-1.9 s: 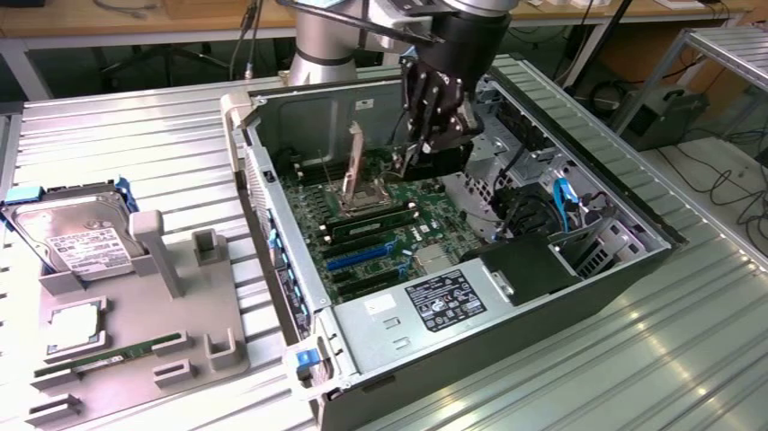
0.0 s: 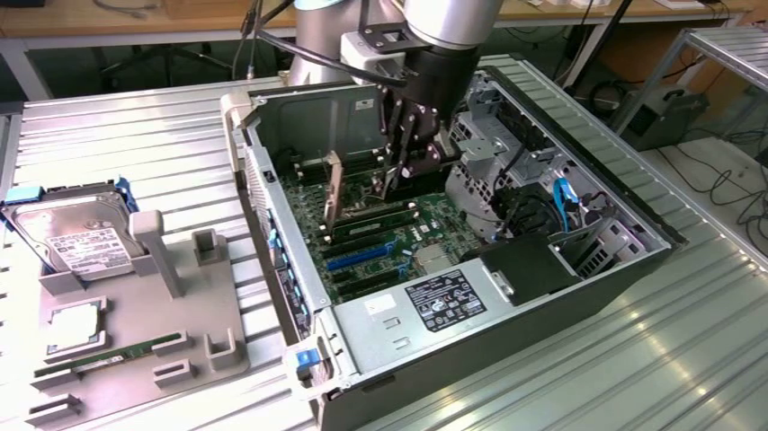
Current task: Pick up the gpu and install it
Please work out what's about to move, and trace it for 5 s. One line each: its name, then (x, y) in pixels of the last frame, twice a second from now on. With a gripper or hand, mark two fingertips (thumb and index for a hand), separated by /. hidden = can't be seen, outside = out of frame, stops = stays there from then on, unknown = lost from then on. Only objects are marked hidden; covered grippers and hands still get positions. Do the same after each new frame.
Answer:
graphics card with metal bracket: (385, 190) (384, 192) (383, 194) (382, 196) (381, 200) (380, 203) (378, 206) (377, 207) (375, 209) stops
gripper: (393, 176)/(400, 185) (392, 178)/(398, 188) (390, 181)/(396, 190) (388, 184)/(394, 193) (386, 187)/(392, 197) (383, 191)/(389, 201) (382, 194)/(388, 203) (380, 195)/(386, 205) stops

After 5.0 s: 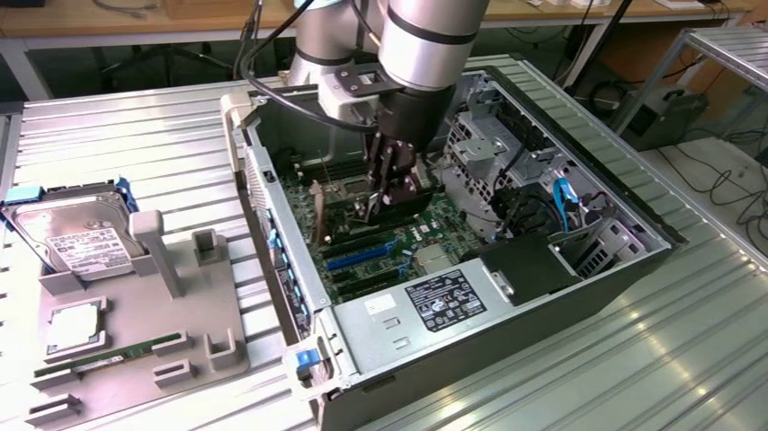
graphics card with metal bracket: (372, 212) (370, 214) (366, 219) (364, 221) (362, 223) (360, 225) (359, 227) (359, 229) stops
gripper: (377, 199)/(383, 209) (373, 203)/(379, 212) (369, 206)/(375, 216) (367, 210)/(373, 219) (366, 213)/(371, 222) (365, 215)/(370, 224) (364, 216)/(370, 226) (363, 218)/(369, 228) (362, 221)/(367, 230) stops

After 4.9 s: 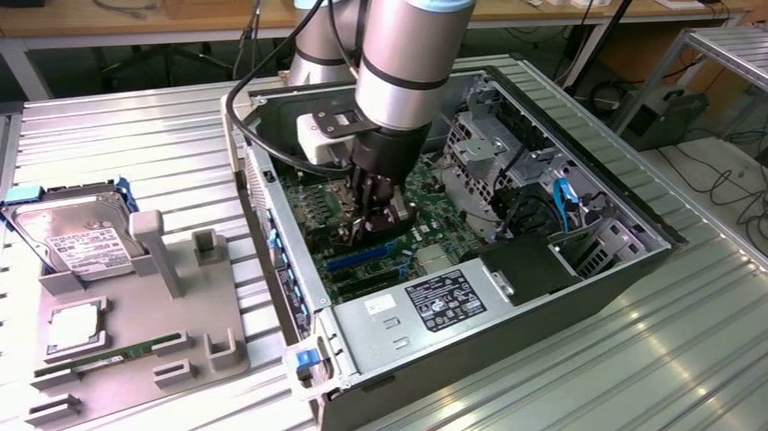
human hand: outside outside (757, 339)/(762, 315) (751, 316)/(760, 296) (752, 313)/(760, 293) (753, 314)/(762, 294) (755, 322)/(764, 299) (756, 330)/(766, 304) (756, 338)/(766, 317) (755, 342)/(766, 327) outside

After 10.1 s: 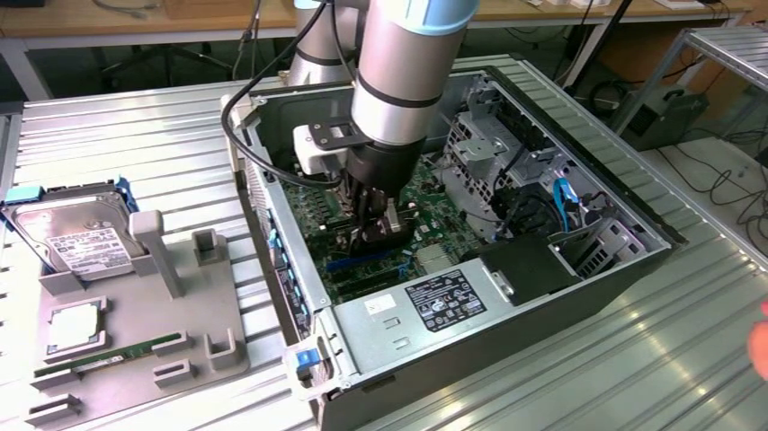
human hand: (757, 330)/(764, 306) (761, 342)/(766, 319) (763, 356)/(766, 339) (763, 357)/(766, 342) (763, 358)/(766, 343) (761, 358)/(766, 342) (761, 353)/(766, 337) (762, 347)/(766, 331) (763, 341)/(766, 325) (763, 335)/(766, 320) (762, 331)/(766, 316)

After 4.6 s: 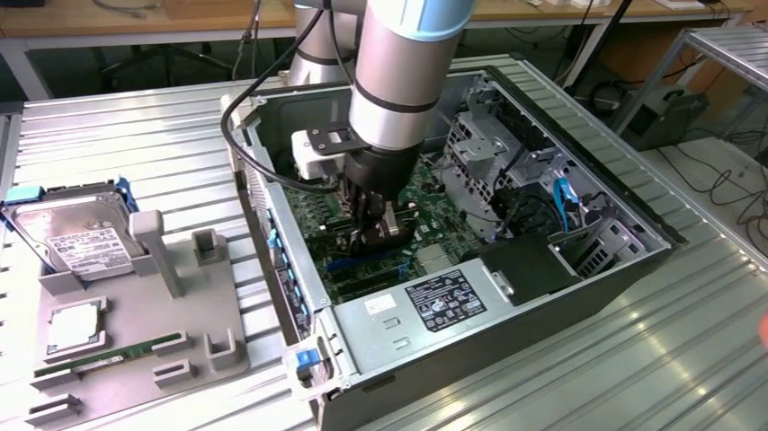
human hand: (763, 334)/(766, 318) (762, 331)/(766, 316) (761, 328)/(766, 313) (760, 324)/(765, 309) (759, 319)/(765, 304) (757, 314)/(764, 299) (757, 313)/(764, 297) (758, 317)/(764, 302) outside outside outside

